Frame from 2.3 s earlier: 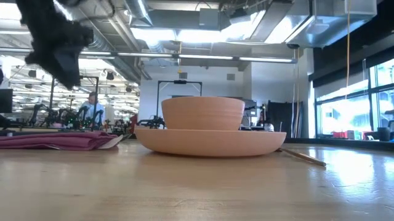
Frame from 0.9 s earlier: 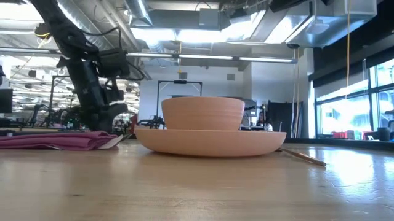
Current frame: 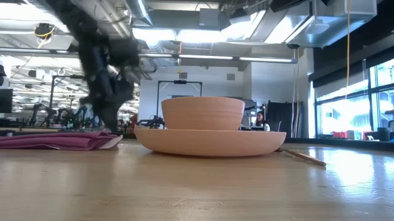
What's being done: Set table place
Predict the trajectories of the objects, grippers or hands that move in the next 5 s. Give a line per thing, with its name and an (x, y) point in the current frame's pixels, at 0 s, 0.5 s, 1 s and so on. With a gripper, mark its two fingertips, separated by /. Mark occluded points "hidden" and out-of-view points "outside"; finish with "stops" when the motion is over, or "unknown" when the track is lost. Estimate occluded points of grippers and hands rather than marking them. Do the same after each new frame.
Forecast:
green plastic fork: (119, 133) (117, 79) (148, 62) (176, 84) (180, 101) (180, 107) stops
robot's left gripper: (114, 132)/(115, 132) (116, 65)/(116, 65) (133, 53)/(133, 53) (175, 85)/(175, 85) (177, 107)/(177, 107) (187, 111)/(188, 110) (186, 103)/(186, 103) (185, 1)/(185, 1) outside outside outside
robot's right gripper: (272, 10)/(272, 10) (271, 9)/(271, 10) (272, 4)/(272, 4) (278, 7)/(278, 7) (298, 10)/(298, 10) (298, 10)/(298, 10) (298, 10)/(298, 10) (320, 12)/(320, 13) (315, 8)/(315, 9) outside outside

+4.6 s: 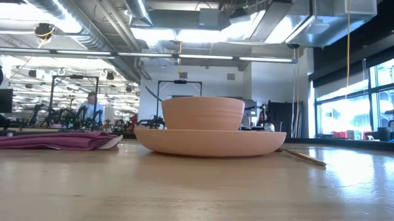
robot's left gripper: outside outside outside outside outside outside outside outside outside (91, 13)/(91, 13) (92, 28)/(90, 25)
robot's right gripper: outside outside outside outside outside (302, 22)/(301, 22) (307, 26)/(306, 27) (315, 21)/(315, 21) (313, 29)/(313, 30) (313, 30)/(313, 31) (311, 46)/(311, 47)

